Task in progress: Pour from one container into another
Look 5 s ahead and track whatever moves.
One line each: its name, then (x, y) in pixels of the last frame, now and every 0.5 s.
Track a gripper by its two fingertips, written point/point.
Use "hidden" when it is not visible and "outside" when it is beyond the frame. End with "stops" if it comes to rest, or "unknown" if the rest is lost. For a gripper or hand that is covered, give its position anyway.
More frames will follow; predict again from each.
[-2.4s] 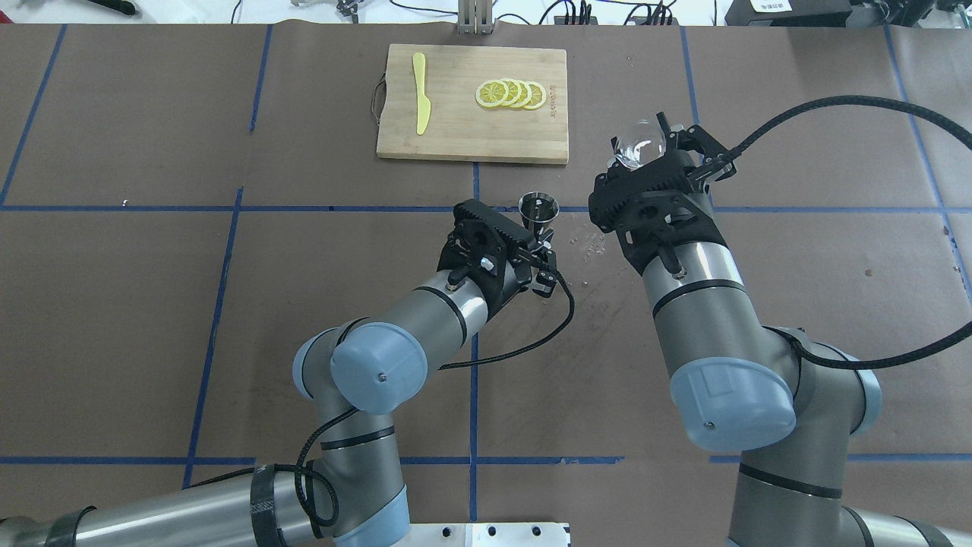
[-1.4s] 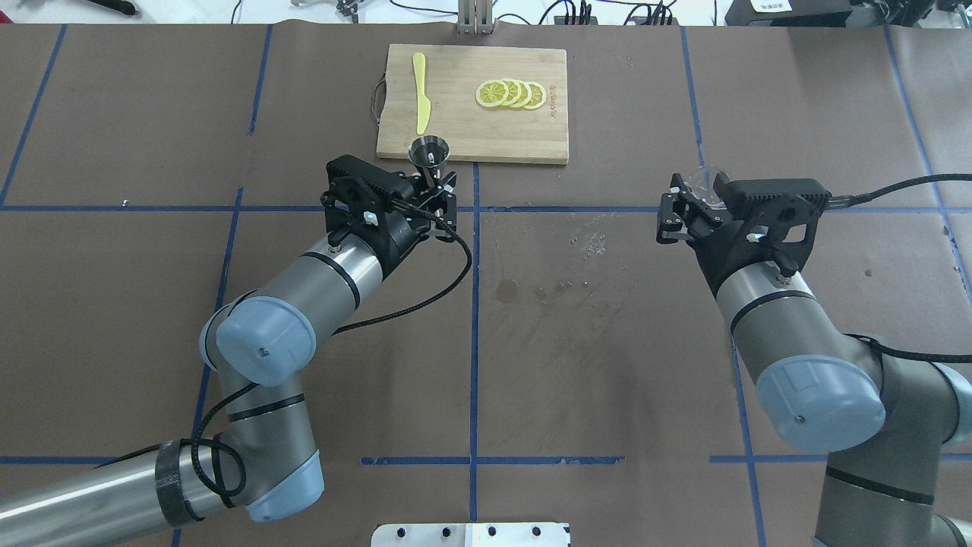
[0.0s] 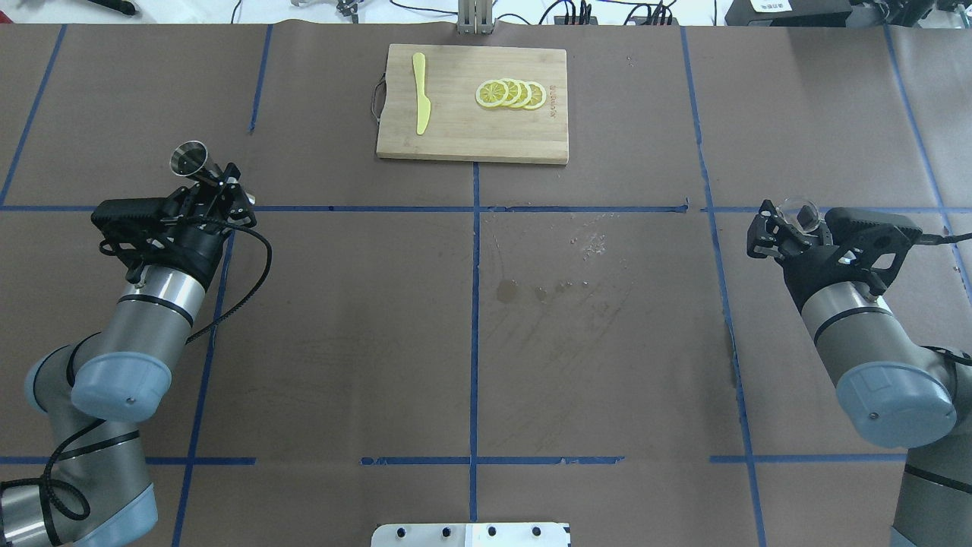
steel jigger: (208, 176) (180, 226) (167, 250) (175, 266) (177, 269) (179, 272) (183, 276) (182, 282) stops
robot's left gripper: (207, 177)/(221, 176) (186, 217)/(200, 216) (175, 238)/(188, 238) (181, 251)/(195, 251) (181, 255)/(195, 255) (184, 259)/(197, 259) (188, 262)/(201, 263) (183, 265)/(210, 266) (178, 269)/(220, 270) (173, 278)/(230, 281) (153, 291)/(211, 299)

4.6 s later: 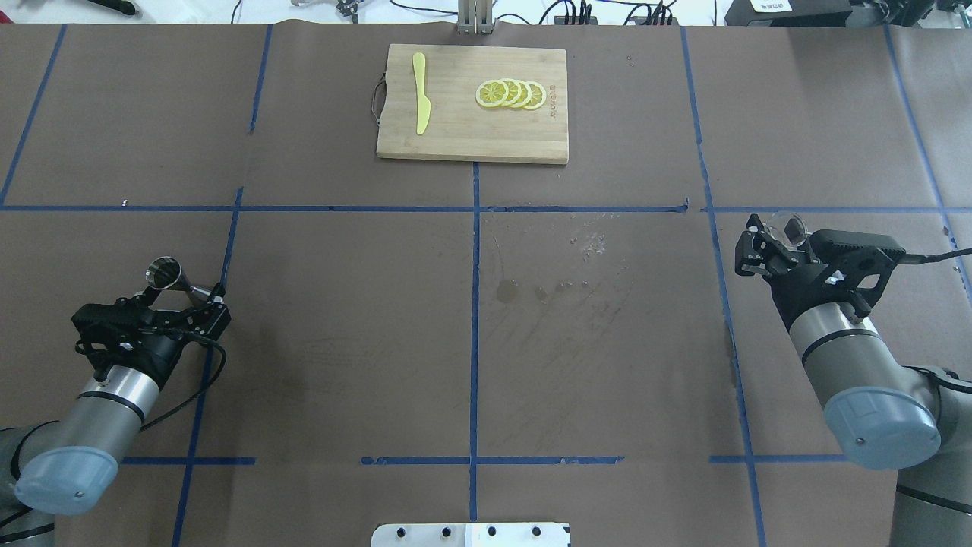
small clear glass cup: (779, 232) (779, 236) (770, 257) (767, 276) (765, 294) (763, 312) stops
robot's left gripper: (166, 280)/(224, 284) (156, 296)/(214, 305) (154, 316)/(212, 329) (139, 328)/(198, 343) (122, 332)/(184, 349) (114, 319)/(176, 338) (112, 317)/(174, 336) (112, 317)/(174, 336) (113, 316)/(175, 335) (119, 316)/(180, 335) (125, 328)/(184, 350)
robot's right gripper: (753, 215)/(787, 218) (753, 222)/(787, 224) (747, 238)/(781, 241) (741, 260)/(774, 263) (738, 281)/(769, 283) (742, 293)/(772, 294) (738, 295)/(769, 295) (724, 300)/(780, 300) (731, 306)/(789, 303) (746, 327)/(804, 321) (762, 367)/(821, 358)

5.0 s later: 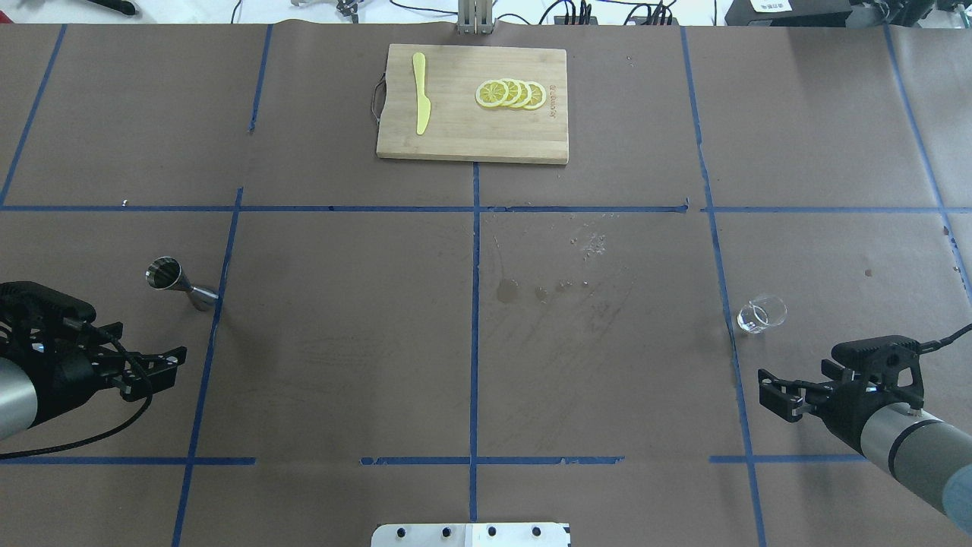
robot's left gripper: (125, 328)/(184, 351) (105, 319)/(162, 346) (81, 323)/(139, 353) (43, 309)/(100, 347) outside/(37, 241) outside outside outside outside outside outside
robot's right gripper: (762, 370)/(820, 361) (783, 372)/(847, 366) (841, 368)/(905, 362) (923, 343)/outside outside outside outside outside outside outside outside

